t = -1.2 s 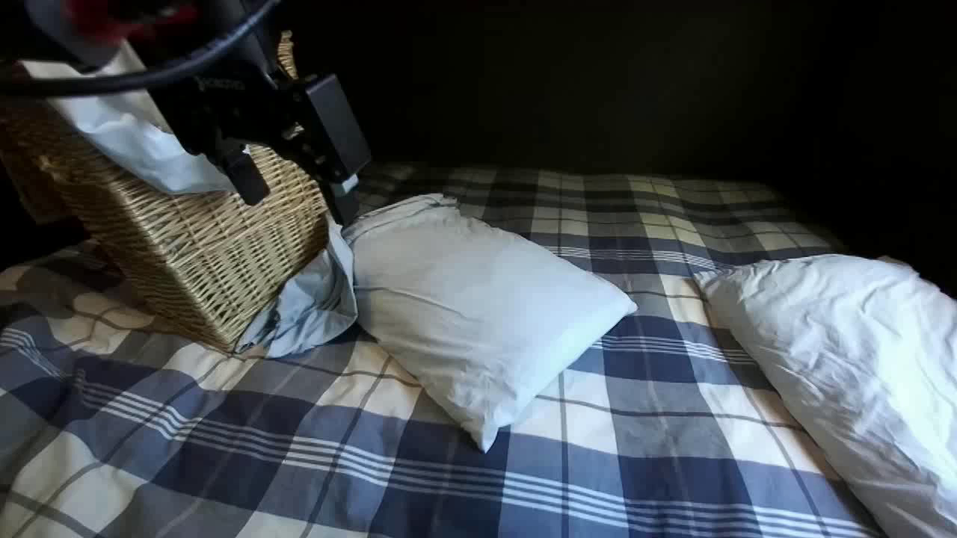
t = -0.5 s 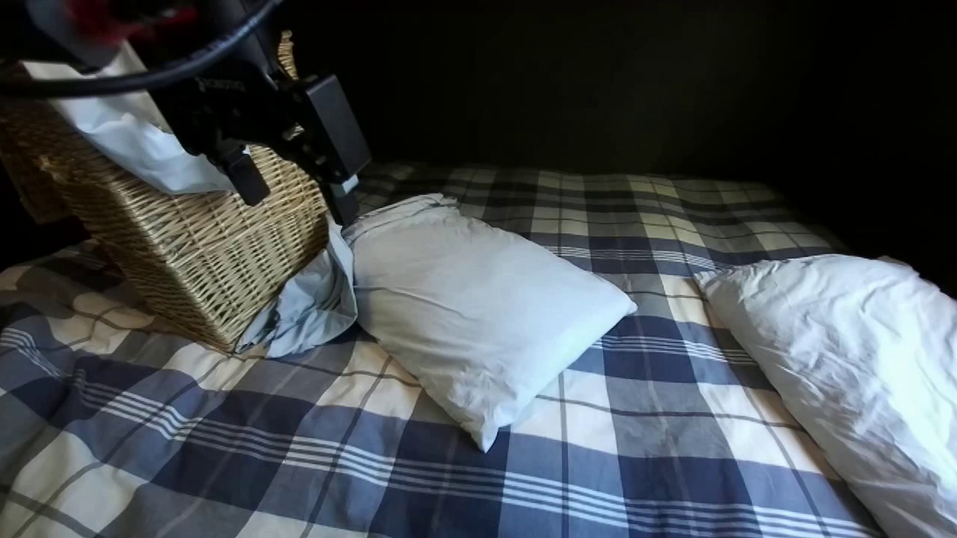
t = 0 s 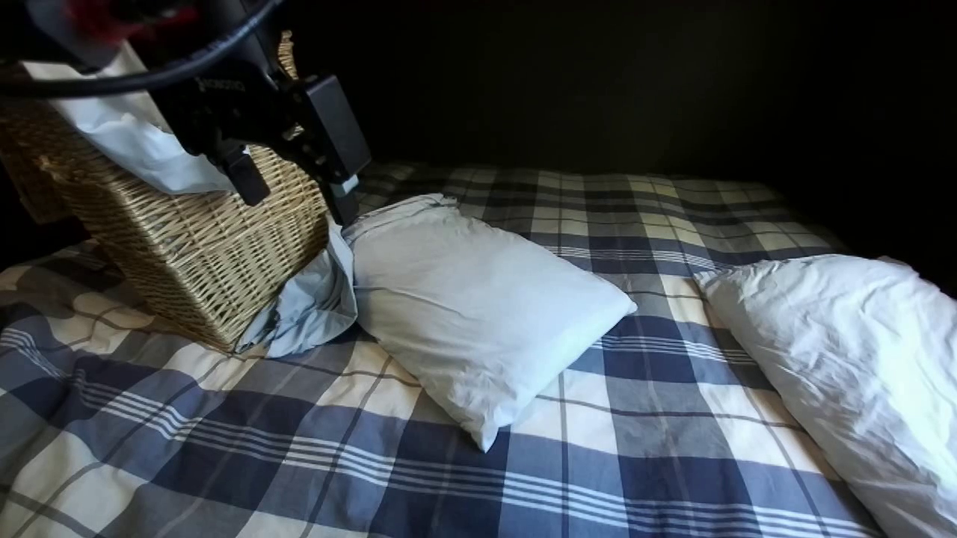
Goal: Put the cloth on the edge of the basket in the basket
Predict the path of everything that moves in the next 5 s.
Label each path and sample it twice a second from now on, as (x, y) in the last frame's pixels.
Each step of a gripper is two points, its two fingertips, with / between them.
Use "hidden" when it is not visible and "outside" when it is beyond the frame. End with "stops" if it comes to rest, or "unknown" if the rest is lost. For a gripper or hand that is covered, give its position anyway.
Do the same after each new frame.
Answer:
white cloth: (138, 102) (138, 102) (138, 102) (138, 102) (138, 102) (138, 102) (138, 102) (136, 102) (135, 102) (119, 91) (86, 68)
gripper: (348, 218)/(265, 203) (322, 217)/(249, 187) (282, 232)/(241, 185) (245, 233)/(236, 182) (222, 225)/(235, 175) (224, 222)/(239, 173) (221, 182)/(250, 136) (217, 200)/(256, 163) (229, 196)/(248, 180) (236, 180)/(237, 179) (132, 103)/(133, 102)

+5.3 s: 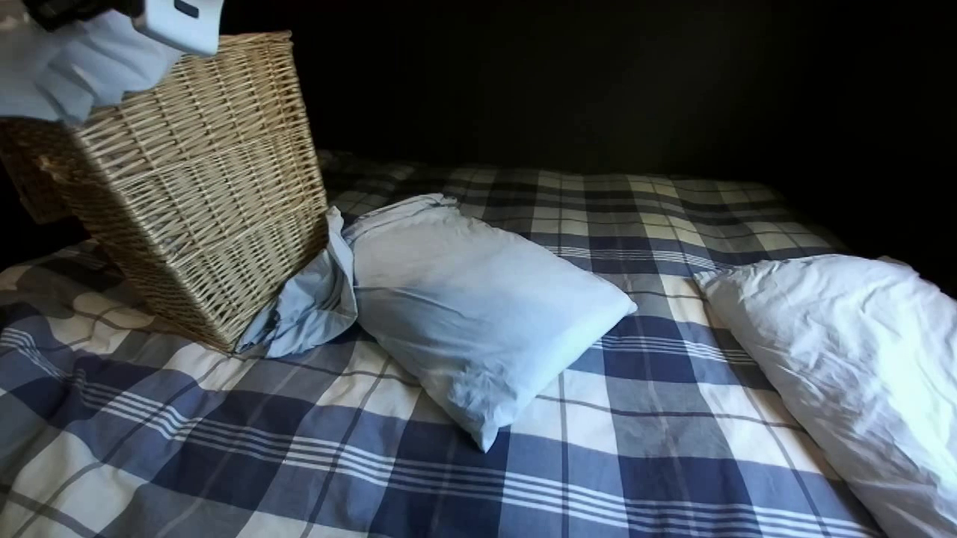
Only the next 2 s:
white cloth: (69, 55) (61, 43) (57, 36) hidden hidden
gripper: (45, 28)/(47, 27) outside (90, 20)/(90, 18) (118, 26)/(114, 14) (122, 35)/outside

